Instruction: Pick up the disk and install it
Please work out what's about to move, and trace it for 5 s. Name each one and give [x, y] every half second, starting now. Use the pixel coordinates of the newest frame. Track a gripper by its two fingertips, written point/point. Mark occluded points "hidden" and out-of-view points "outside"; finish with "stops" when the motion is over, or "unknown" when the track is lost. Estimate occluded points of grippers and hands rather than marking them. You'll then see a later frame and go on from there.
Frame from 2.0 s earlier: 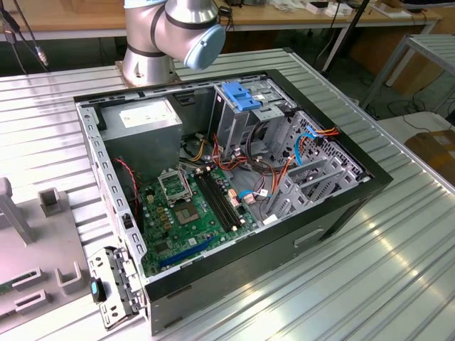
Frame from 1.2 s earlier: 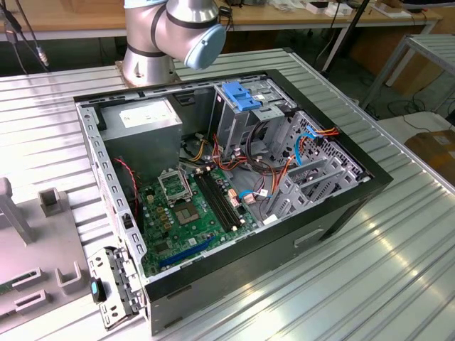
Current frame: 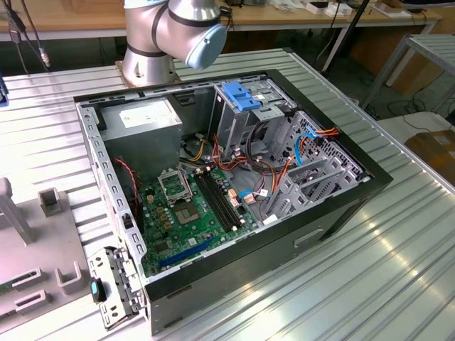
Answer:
hard disk in blue caddy: [2, 91] [4, 81] [7, 71] [9, 63] [13, 57] [17, 52] [21, 51] [26, 49] [30, 48] [38, 46] [47, 45]
gripper: outside outside outside outside outside outside outside outside outside outside outside/[3, 3]

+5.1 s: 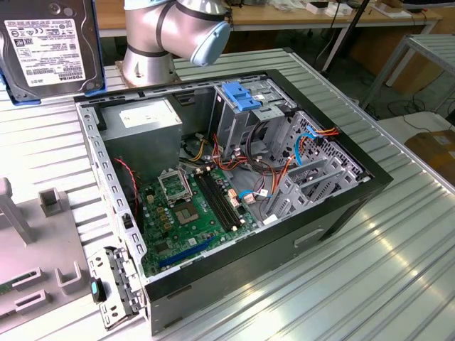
hard disk in blue caddy: [49, 45] [60, 44] [69, 43] [78, 43] [87, 43] [97, 43] [109, 43] [121, 43] [131, 43] [141, 42] [152, 42]
gripper: outside/[6, 3] outside/[22, 3] outside/[31, 3] outside/[45, 3] outside/[57, 3] outside/[67, 3] outside/[83, 4] outside/[96, 5] outside/[109, 6] outside/[122, 6] outside/[134, 7]

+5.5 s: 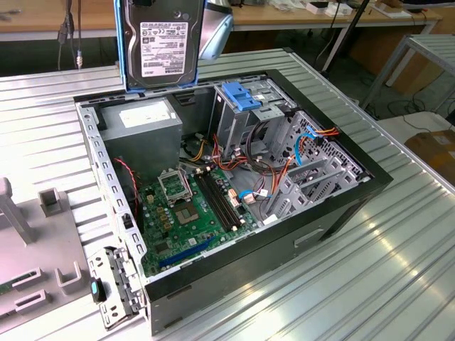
hard disk in blue caddy: [162, 42] [173, 41] [184, 41] [192, 40] [197, 40] [199, 40] [199, 41] [200, 41] [202, 43] [204, 45] [207, 47]
gripper: outside/[144, 7] outside/[159, 7] outside/[170, 8] outside/[180, 8] outside/[187, 8] outside/[187, 8] outside/[187, 8] [181, 1]/[188, 9] [182, 1]/[189, 10] [184, 3]/[191, 11] [187, 6]/[195, 15]

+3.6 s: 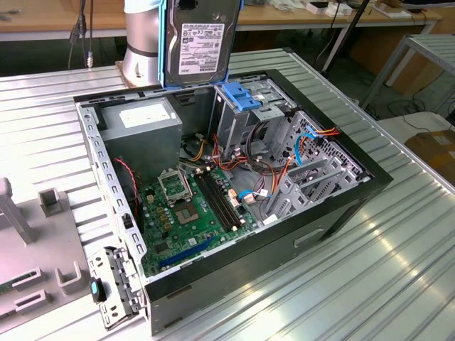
hard disk in blue caddy: [200, 41] [202, 43] [205, 46] [207, 48] [210, 50] [214, 54] [219, 58] [223, 62] [227, 66] [232, 70] [238, 77]
gripper: [181, 1]/[188, 9] [182, 2]/[190, 10] [184, 3]/[192, 12] [188, 7]/[196, 16] [191, 11]/[200, 20] [195, 15]/[204, 24] [201, 20]/[210, 30] [205, 24]/[214, 34] [209, 28]/[218, 38] [214, 33]/[224, 44] [218, 37]/[229, 49]

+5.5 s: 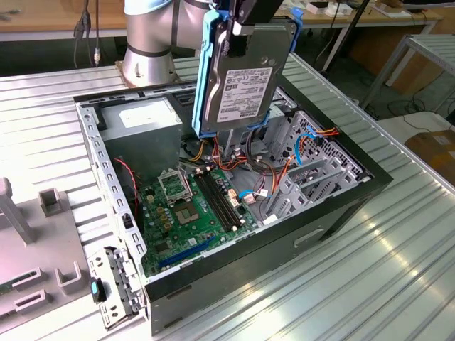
hard disk in blue caddy: [244, 81] [249, 81] [253, 82] [259, 89] [266, 94] [274, 98] [286, 103] [301, 107] [311, 110] [319, 114] [328, 117]
gripper: [226, 44]/[237, 56] [233, 44]/[245, 56] [237, 47]/[248, 58] [243, 54]/[254, 66] [252, 60]/[264, 72] [260, 64]/[273, 77] [276, 69]/[289, 82] [290, 75]/[304, 87] [301, 81]/[316, 93] [310, 83]/[324, 96] [317, 86]/[332, 99]

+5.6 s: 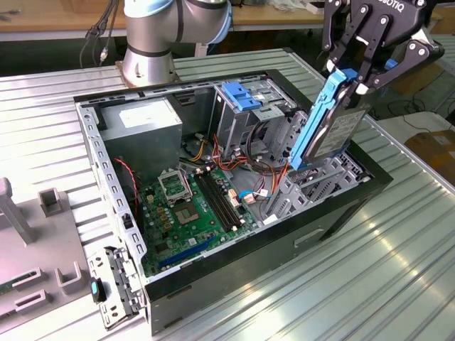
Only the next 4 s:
hard disk in blue caddy: [338, 121] [341, 124] [340, 127] [339, 129] [338, 132] [337, 134] [336, 135] [335, 136] [333, 138]
gripper: [334, 92]/[349, 104] [338, 94]/[353, 106] [336, 98]/[351, 110] [335, 102]/[350, 114] [334, 104]/[349, 116] [333, 107]/[347, 119] [332, 109]/[346, 121] [331, 112]/[345, 123] [330, 113]/[343, 125]

